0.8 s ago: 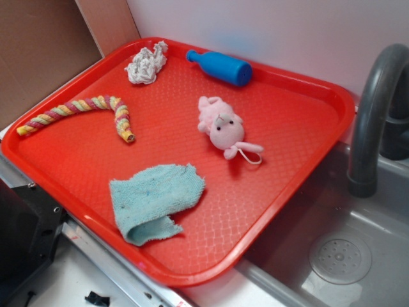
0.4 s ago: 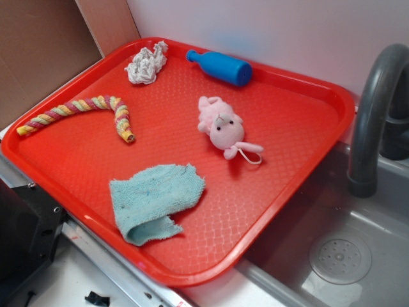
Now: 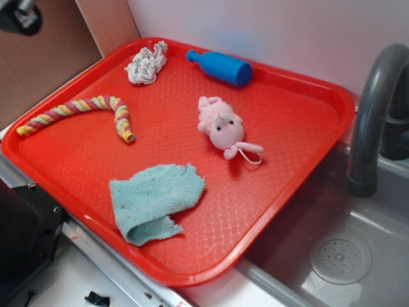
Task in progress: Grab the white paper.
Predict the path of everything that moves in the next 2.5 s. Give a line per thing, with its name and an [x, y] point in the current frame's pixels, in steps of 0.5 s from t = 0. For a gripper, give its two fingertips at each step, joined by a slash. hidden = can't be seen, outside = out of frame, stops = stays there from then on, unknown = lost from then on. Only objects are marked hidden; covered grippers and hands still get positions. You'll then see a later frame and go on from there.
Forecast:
robot's right gripper: [2, 24]/[46, 34] [46, 31]/[97, 22] [90, 46]/[133, 36] [128, 64]/[167, 57] [140, 79]/[172, 72] [149, 77]/[164, 74]

